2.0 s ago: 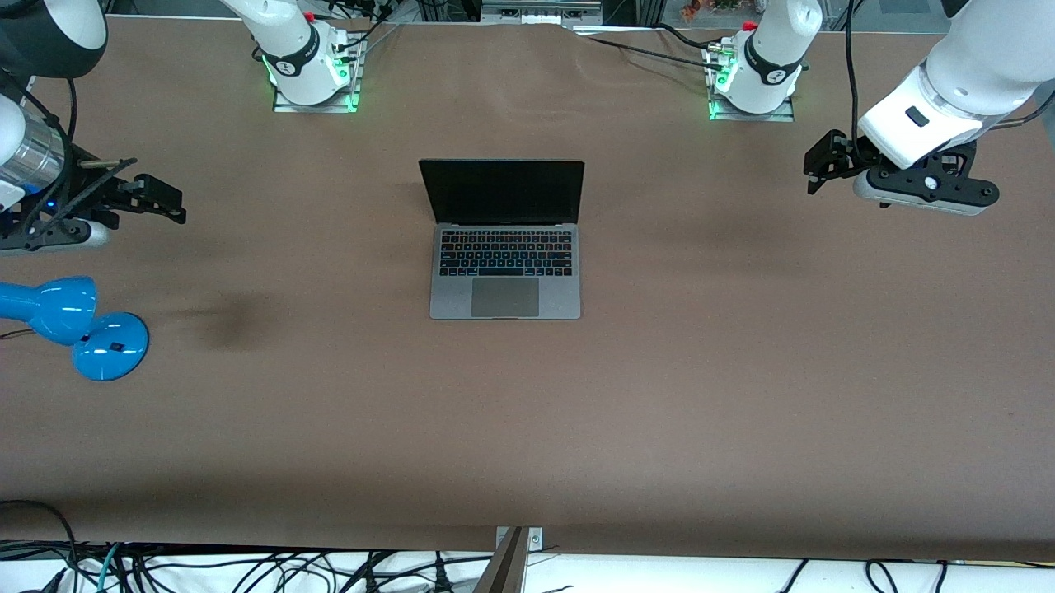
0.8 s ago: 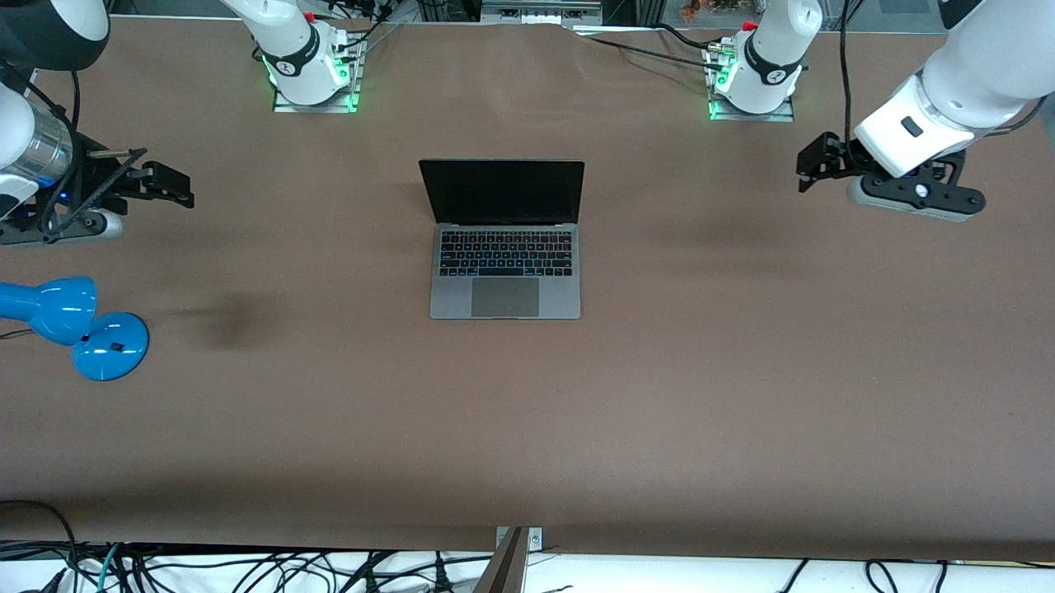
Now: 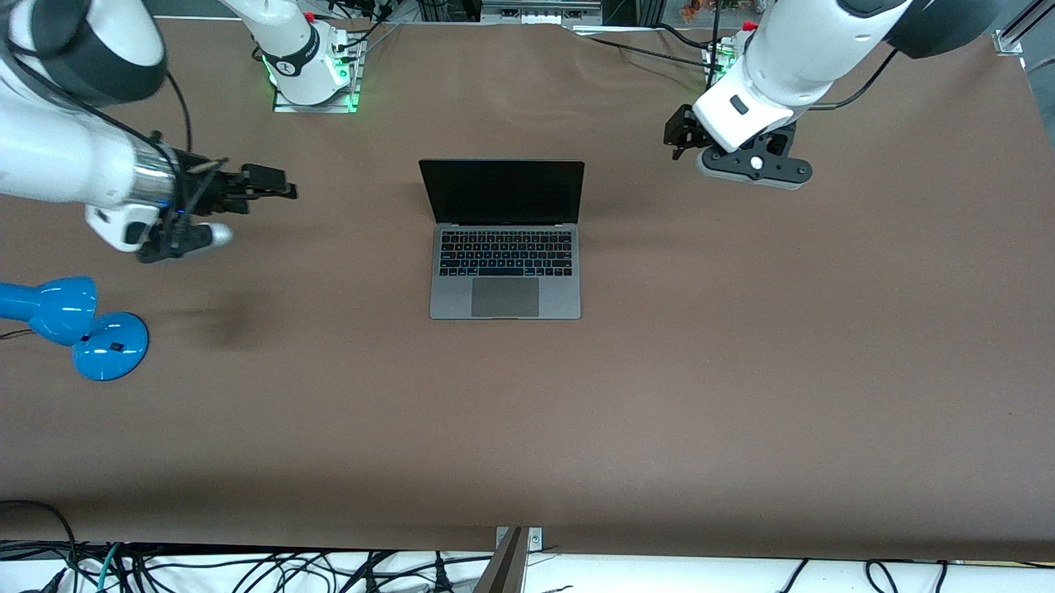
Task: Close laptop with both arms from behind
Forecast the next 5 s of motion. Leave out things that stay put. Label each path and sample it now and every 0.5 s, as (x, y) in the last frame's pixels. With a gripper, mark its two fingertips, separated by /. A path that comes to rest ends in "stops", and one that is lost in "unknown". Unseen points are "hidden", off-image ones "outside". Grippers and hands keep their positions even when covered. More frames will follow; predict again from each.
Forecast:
grey laptop: (503, 239) (503, 239) (503, 239) (503, 239) (503, 239) (503, 239) (503, 242) (503, 249) (503, 258) (504, 265) (504, 270)
robot's left gripper: (676, 155)/(736, 164) (638, 151)/(694, 155) (617, 135)/(634, 136) (601, 120)/(601, 120) (582, 132)/(582, 132) (568, 143)/(568, 143) (562, 150)/(563, 150) (564, 164)/(564, 164) (567, 188)/(567, 188) (574, 207)/(574, 207) (572, 222)/(572, 222)
robot's right gripper: (248, 208)/(294, 194) (320, 205)/(365, 190) (400, 182)/(430, 182) (418, 159)/(430, 160) (422, 142)/(426, 142) (429, 141)/(434, 141) (439, 157)/(444, 157) (442, 175)/(447, 175) (444, 195)/(450, 195) (443, 206)/(448, 206) (440, 216)/(445, 216)

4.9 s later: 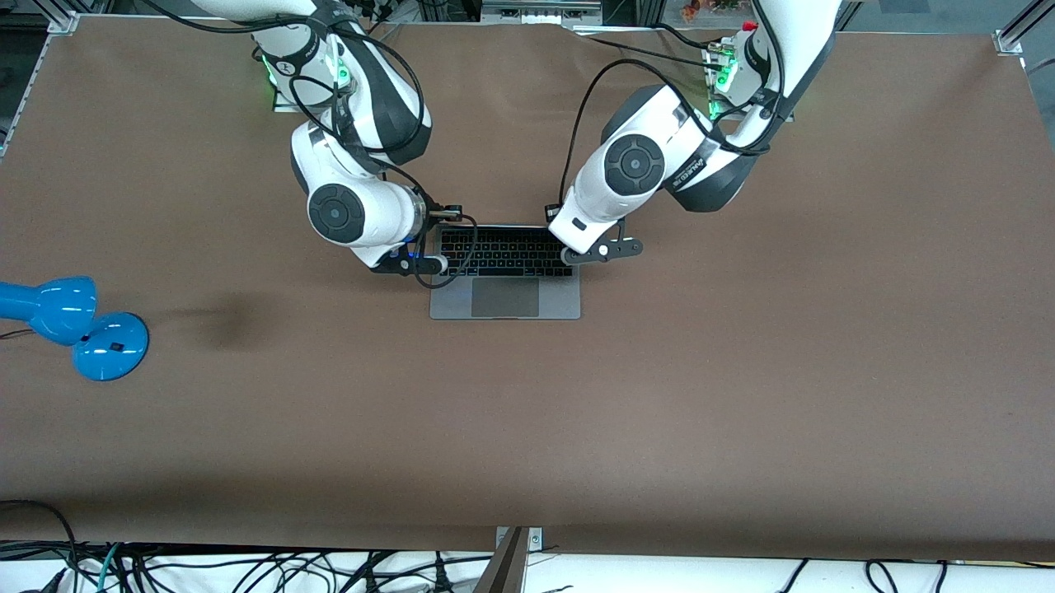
robot's left gripper: (572, 219)/(572, 219) (573, 232)/(573, 232) (572, 246)/(573, 246) (572, 260)/(572, 260) (573, 269)/(574, 269) (574, 279)/(574, 279) (571, 287)/(571, 287) (570, 293)/(571, 293) (570, 294)/(570, 294) (568, 295)/(573, 294) (554, 306)/(588, 297)
robot's right gripper: (440, 213)/(445, 213) (442, 228)/(447, 228) (440, 239)/(445, 239) (443, 253)/(449, 253) (444, 265)/(448, 264) (445, 274)/(450, 273) (447, 283)/(451, 283) (448, 286)/(452, 285) (448, 288)/(453, 287) (450, 291)/(455, 290) (419, 283)/(444, 279)

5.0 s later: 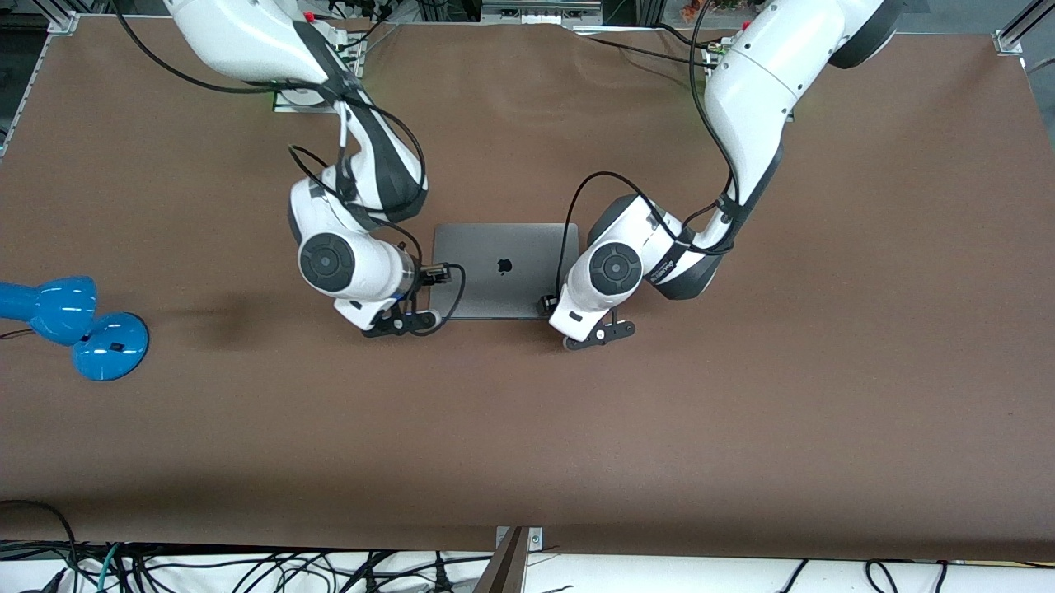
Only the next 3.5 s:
robot's left gripper: (554, 306)/(589, 297) (561, 282)/(607, 271) (606, 245)/(659, 237) (669, 209)/(727, 206) (745, 192)/(806, 193) (800, 177)/(863, 181) (826, 167)/(890, 174) (821, 167)/(889, 176)
robot's right gripper: (415, 283)/(441, 279) (326, 277)/(378, 269) (217, 258)/(274, 257) (144, 251)/(204, 252) (125, 226)/(188, 227) (109, 216)/(173, 219) stops

